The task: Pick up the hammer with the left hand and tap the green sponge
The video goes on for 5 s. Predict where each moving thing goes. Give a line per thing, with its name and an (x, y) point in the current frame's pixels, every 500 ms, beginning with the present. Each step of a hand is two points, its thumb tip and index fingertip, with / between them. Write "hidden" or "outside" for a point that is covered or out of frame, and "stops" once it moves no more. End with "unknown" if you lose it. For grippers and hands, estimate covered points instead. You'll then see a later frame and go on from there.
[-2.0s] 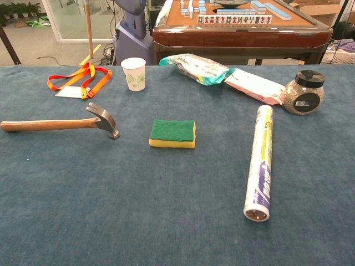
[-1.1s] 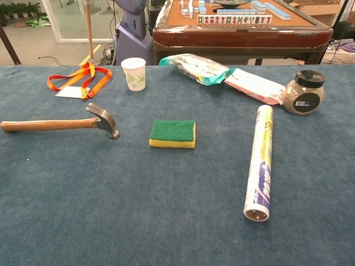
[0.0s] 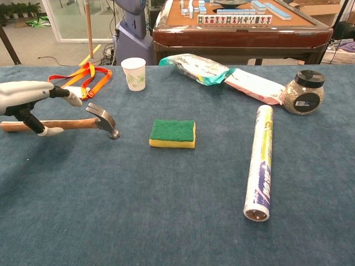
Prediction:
wooden-handled claw hammer: (65, 124) (65, 124) (65, 124) (66, 124) (67, 124) (67, 124) (67, 124) (66, 120) (71, 116) (82, 105) (92, 90)
left robot hand: (62, 130)/(81, 104) (68, 132)/(84, 112) (70, 131)/(83, 115) (71, 128)/(82, 118) (73, 129)/(83, 120) (73, 128)/(81, 119) (72, 128)/(77, 118) (72, 125)/(77, 115) (78, 120)/(81, 110) (87, 110)/(91, 100) (96, 95)/(102, 85)

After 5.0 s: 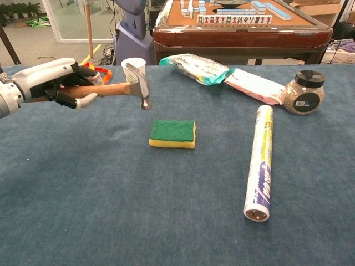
wooden-handled claw hammer: (92, 90) (111, 91) (119, 99) (117, 100) (117, 107) (117, 98) (114, 100) (88, 100) (79, 108) (75, 115) (68, 126)
left robot hand: (96, 95)/(102, 85) (112, 96)/(119, 85) (119, 105)/(127, 94) (119, 106)/(125, 96) (119, 113)/(126, 103) (120, 104)/(127, 94) (118, 108)/(124, 98) (93, 107)/(97, 97) (85, 114)/(89, 104) (83, 120)/(99, 95) (58, 119)/(74, 83)

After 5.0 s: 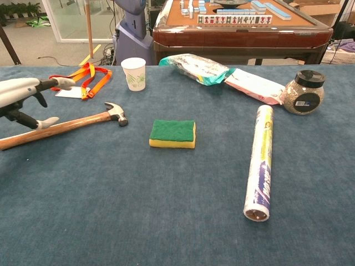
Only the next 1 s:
robot's left hand: (63, 103) outside outside

